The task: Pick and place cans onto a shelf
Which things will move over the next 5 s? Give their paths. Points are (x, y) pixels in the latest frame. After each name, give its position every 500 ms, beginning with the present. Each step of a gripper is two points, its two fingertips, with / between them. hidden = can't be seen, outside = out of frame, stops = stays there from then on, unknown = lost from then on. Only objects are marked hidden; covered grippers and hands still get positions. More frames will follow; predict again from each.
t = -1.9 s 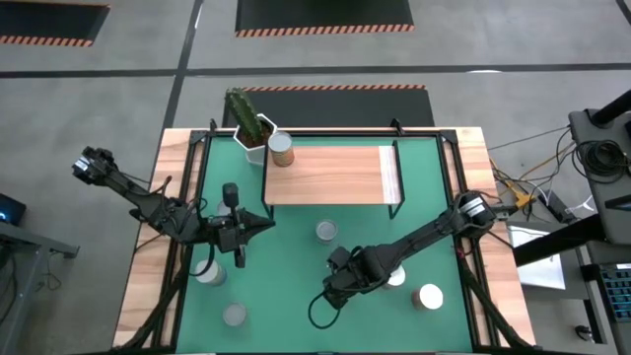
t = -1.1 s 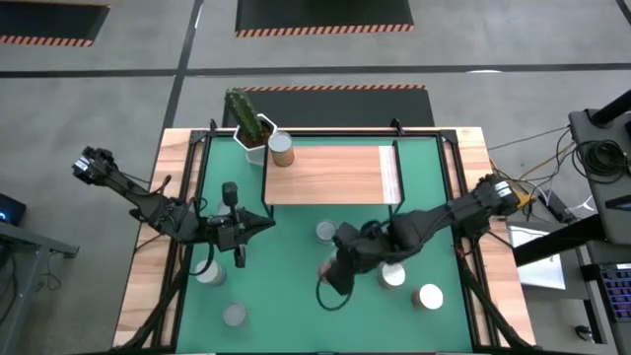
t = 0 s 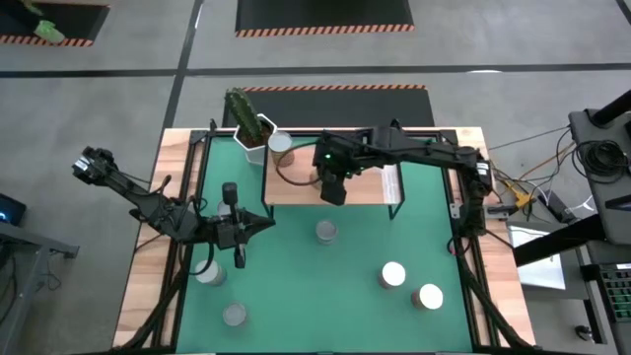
orange-labelled can: (321, 177) (323, 177) (325, 177) (325, 177) (315, 176) (297, 175) (288, 175) (286, 175) (283, 175) stops
robot's right gripper: (324, 185)/(329, 164) (320, 185)/(326, 163) (320, 179)/(326, 156) (346, 177)/(348, 163) (332, 164)/(332, 164) (308, 159)/(308, 159) (301, 166)/(301, 166) (304, 173)/(304, 173) (298, 166)/(298, 166) (292, 164)/(292, 164) (285, 161)/(285, 161)

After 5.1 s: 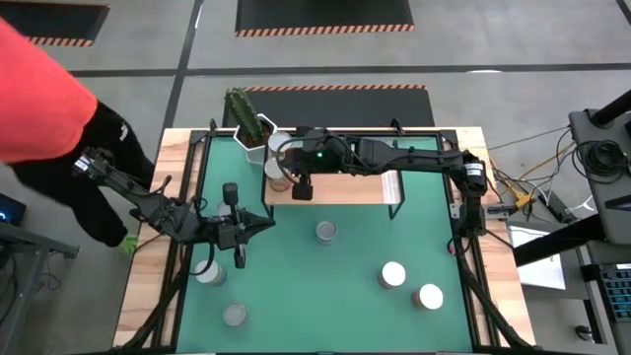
robot's right gripper: (280, 164)/(280, 164) (279, 168)/(279, 168) (283, 168)/(283, 168) (278, 170)/(278, 170) (277, 169)/(277, 169) (277, 168)/(277, 168) (282, 164)/(282, 164) (311, 198)/(311, 198) (338, 232)/(338, 232) (342, 236)/(342, 236) (349, 248)/(349, 247)

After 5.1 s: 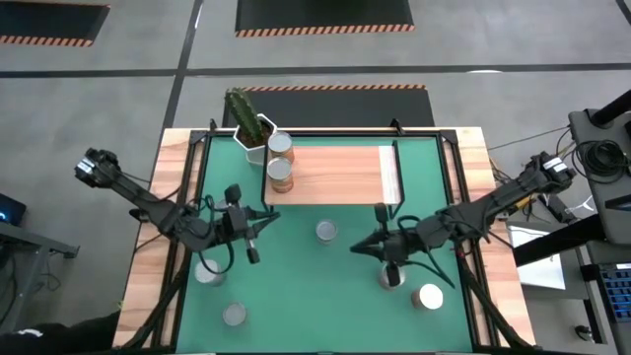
robot's left gripper: (279, 214)/(279, 214) (284, 217)/(284, 217) (290, 219)/(290, 219) (282, 234)/(282, 234) (250, 257)/(250, 257) (235, 254)/(235, 254) (220, 260)/(221, 260) (202, 259)/(219, 270) (199, 258)/(220, 272) stops

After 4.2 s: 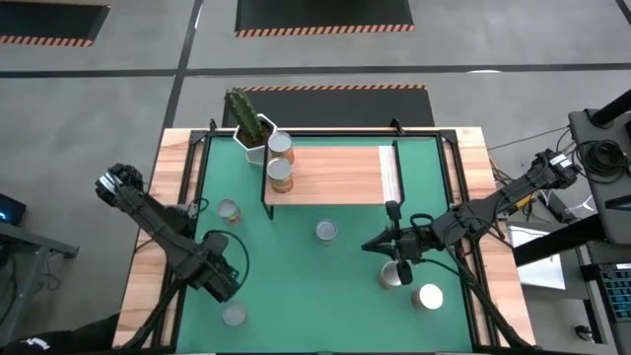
blue-labelled can: hidden hidden hidden hidden hidden hidden (273, 260) (299, 245) (320, 234) hidden hidden
robot's left gripper: (198, 258)/(218, 272) (197, 259)/(217, 273) (195, 259)/(215, 273) (200, 264)/(219, 277) (205, 265)/(221, 278) (224, 262)/(239, 277) (261, 238)/(275, 255) (284, 220)/(298, 238) (308, 213)/(319, 235) (323, 200)/(332, 222) (319, 177)/(329, 197)
robot's right gripper: (362, 248)/(362, 248) (362, 248)/(362, 248) (362, 248)/(362, 248) (362, 248)/(362, 248) (362, 248)/(362, 248) (362, 248)/(362, 247) (370, 239)/(370, 239) (373, 238)/(373, 238) stops

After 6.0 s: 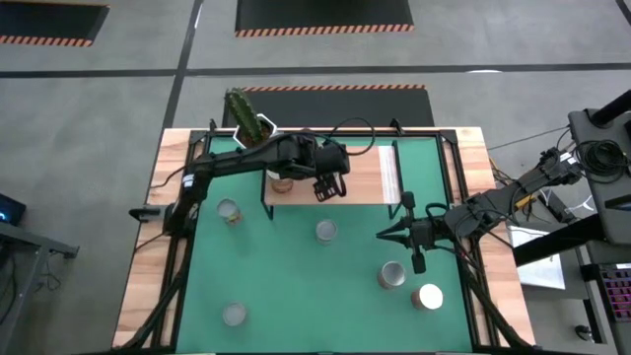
robot's left gripper: (317, 154)/(327, 175) (319, 153)/(329, 175) (326, 154)/(334, 177) (332, 189)/(331, 211) (329, 233)/(326, 246) (321, 237)/(320, 245) (287, 214)/(287, 218) (277, 207)/(277, 210) stops
robot's right gripper: (377, 236)/(377, 236) (377, 236)/(377, 236) (377, 236)/(377, 236) (376, 236)/(376, 236) (375, 237)/(375, 237) (367, 231)/(367, 231) (344, 195)/(344, 195) (320, 163)/(320, 163) (315, 156)/(315, 156) (317, 150)/(317, 150) (320, 142)/(320, 142)

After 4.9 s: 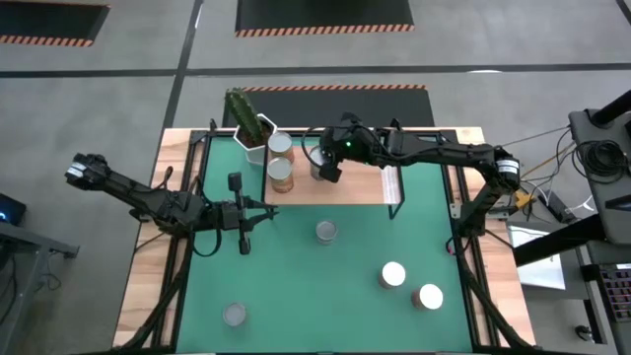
robot's right gripper: (321, 143)/(321, 143) (318, 156)/(318, 156) (333, 182)/(333, 182) (323, 177)/(323, 177) (317, 172)/(317, 172) (314, 166)/(314, 166) (315, 183)/(315, 183) (334, 183)/(334, 183) (326, 178)/(326, 178) (311, 165)/(311, 165) (318, 169)/(318, 169)

